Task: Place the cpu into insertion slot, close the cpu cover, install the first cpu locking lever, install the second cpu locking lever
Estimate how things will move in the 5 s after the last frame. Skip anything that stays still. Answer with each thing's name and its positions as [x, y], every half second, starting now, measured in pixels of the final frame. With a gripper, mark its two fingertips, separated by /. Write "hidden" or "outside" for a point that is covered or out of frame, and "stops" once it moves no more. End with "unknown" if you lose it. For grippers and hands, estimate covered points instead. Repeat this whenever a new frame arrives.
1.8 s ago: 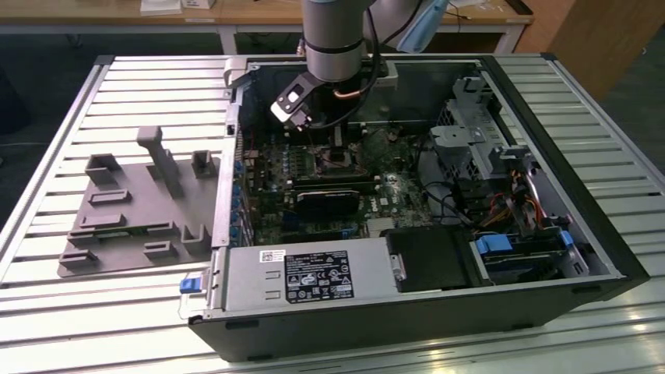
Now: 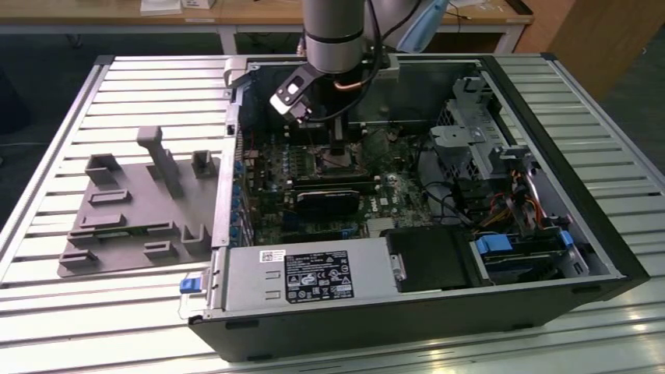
gripper: [338, 157]/[338, 157] [338, 154]/[338, 153] [339, 150]/[339, 149] [339, 145]/[339, 145] [339, 143]/[339, 142] stops

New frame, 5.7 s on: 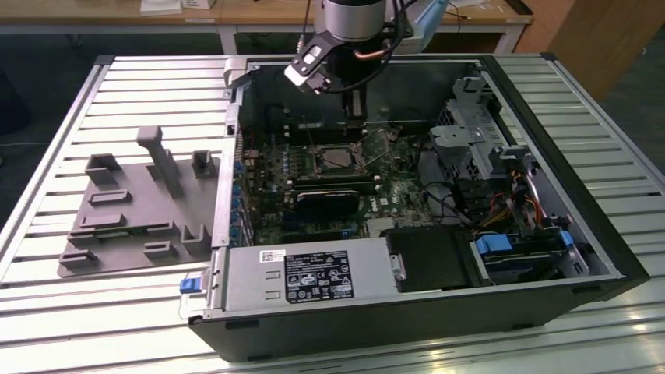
gripper: [353, 139]/[353, 139] [363, 139]/[363, 139] [376, 138]/[376, 138] [383, 138]/[383, 138] [389, 138]/[389, 138] [394, 138]/[394, 137] [398, 138]/[398, 137] [398, 138]/[398, 138] [398, 140]/[398, 140] stops

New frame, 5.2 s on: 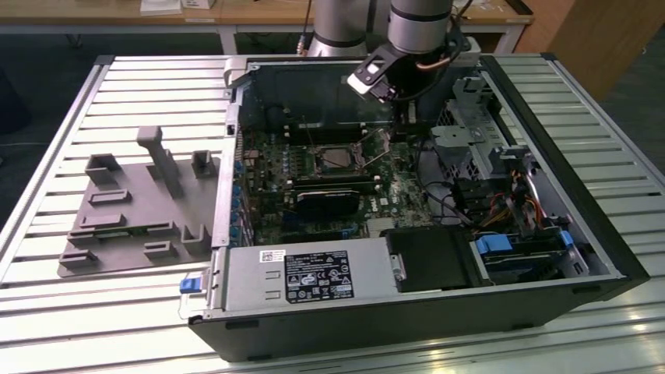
metal cpu socket cover: [374, 149] [374, 149] [374, 148] [372, 148] [371, 147] [370, 147] [369, 146] [366, 146] [362, 145] stops
gripper: [396, 145]/[396, 145] [395, 146]/[395, 146] [395, 146]/[395, 146] [393, 146]/[393, 146] [388, 147]/[388, 147] [384, 147]/[384, 147] [381, 147]/[381, 147] [379, 147]/[379, 147] [373, 147]/[372, 147] [366, 147]/[366, 147] [363, 147]/[363, 147]

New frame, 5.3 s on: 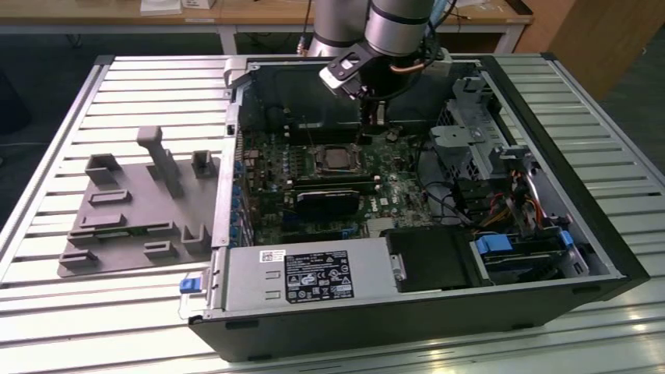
metal cpu socket cover: [356, 143] [355, 144] [353, 144] [351, 145] [349, 146] [347, 147] [343, 150] [339, 156] stops
gripper: [363, 147]/[363, 147] [363, 147]/[363, 147] [363, 148]/[363, 148] [361, 149]/[361, 149] [361, 150]/[361, 150] [359, 151]/[359, 151] [352, 152]/[352, 152] [346, 153]/[346, 153] [342, 155]/[342, 155] stops

